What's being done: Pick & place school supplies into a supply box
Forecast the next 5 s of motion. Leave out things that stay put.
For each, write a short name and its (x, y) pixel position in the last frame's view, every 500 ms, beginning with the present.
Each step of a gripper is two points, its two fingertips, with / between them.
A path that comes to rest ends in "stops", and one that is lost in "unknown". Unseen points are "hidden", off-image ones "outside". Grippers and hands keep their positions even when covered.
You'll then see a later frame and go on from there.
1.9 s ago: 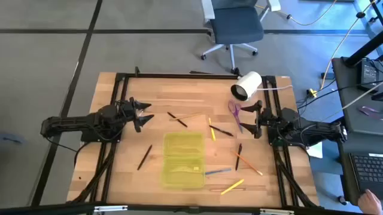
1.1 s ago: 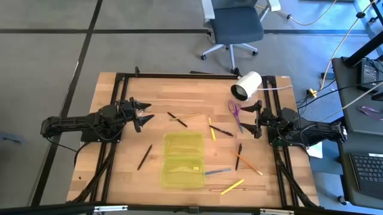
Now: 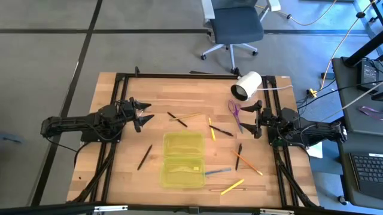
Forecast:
robot's left gripper: (152, 106)/(154, 115) (152, 106)/(154, 115) (152, 106)/(154, 115) (152, 106)/(154, 115) (152, 106)/(154, 115) (152, 107)/(153, 114) (146, 100)/(152, 105) (135, 110)/(145, 114) (133, 116)/(142, 120) (133, 118)/(140, 121) (136, 119)/(139, 120)

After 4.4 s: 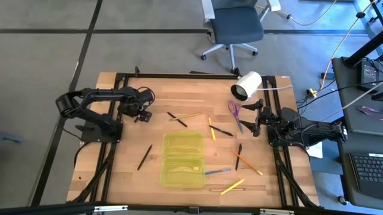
black marker: (141, 113) (142, 113) (143, 112) (144, 111) (166, 109) (184, 137) (185, 157) (186, 162) stops
robot's left gripper: (133, 117)/(141, 120) (136, 119)/(140, 121) (138, 119)/(139, 119) (141, 115)/(141, 115) (165, 115)/(165, 115) (182, 140)/(182, 141) (182, 173)/(182, 174) (177, 168)/(177, 168) (177, 165)/(177, 166) (175, 167)/(175, 169) (176, 168)/(177, 170)

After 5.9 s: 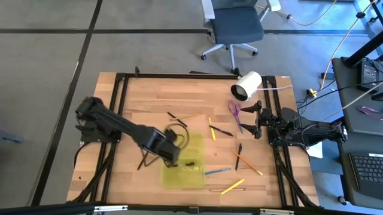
black pen: (144, 157) (144, 157) (144, 157) (144, 157) (145, 157) (145, 158) (154, 160) (167, 165) (181, 169) stops
robot's left gripper: (164, 145)/(169, 152) (148, 143)/(155, 148) (145, 149)/(152, 153) (148, 147)/(153, 149) (148, 147)/(150, 148) (151, 148)/(151, 148) (156, 148)/(156, 149) (180, 158)/(180, 158) (191, 167)/(191, 167) stops

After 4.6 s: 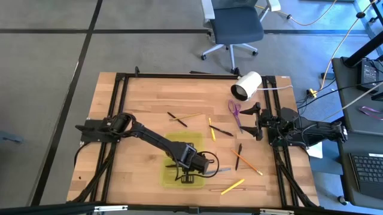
robot's left gripper: (191, 166)/(191, 166) (191, 168)/(191, 168) (192, 168)/(192, 169) (192, 168)/(192, 170) (195, 163)/(195, 169) (205, 154)/(205, 162) (188, 143)/(188, 150) (173, 134)/(173, 139) stops
robot's right gripper: (240, 127)/(239, 112) (240, 127)/(239, 112) (240, 127)/(239, 112) (240, 127)/(239, 112) (243, 132)/(239, 118) (243, 137)/(240, 123) (237, 155)/(238, 142) (246, 169)/(252, 157) (242, 170)/(248, 157) stops

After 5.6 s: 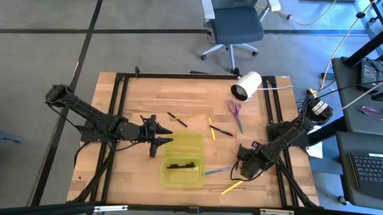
orange pencil: (247, 161) (231, 161) (216, 160) (200, 159) (186, 170) (187, 170) stops
robot's left gripper: (173, 133)/(173, 139) (173, 136)/(173, 142) (167, 138)/(167, 143) (163, 141)/(161, 146) (161, 145)/(159, 151) stops
robot's right gripper: (245, 163)/(247, 158) (246, 161)/(246, 160) (237, 162)/(238, 161) (194, 160)/(194, 159) (175, 174)/(176, 173) (185, 171)/(186, 170) (187, 175)/(187, 173) (187, 175)/(187, 173) (187, 175)/(188, 173) (185, 175)/(185, 173) (189, 173)/(189, 171)

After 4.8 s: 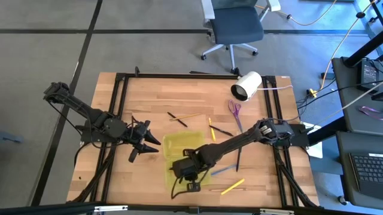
robot's left gripper: (161, 145)/(159, 151) (161, 145)/(159, 151) (161, 145)/(159, 151) (162, 139)/(161, 145) stops
robot's right gripper: (186, 176)/(185, 174) (201, 171)/(201, 168) (228, 161)/(229, 158) (238, 163)/(240, 161) (242, 154)/(247, 151) (235, 152)/(243, 148) (236, 152)/(243, 150) (235, 152)/(243, 150) (234, 153)/(241, 151) (235, 154)/(238, 153) (234, 155)/(237, 154)

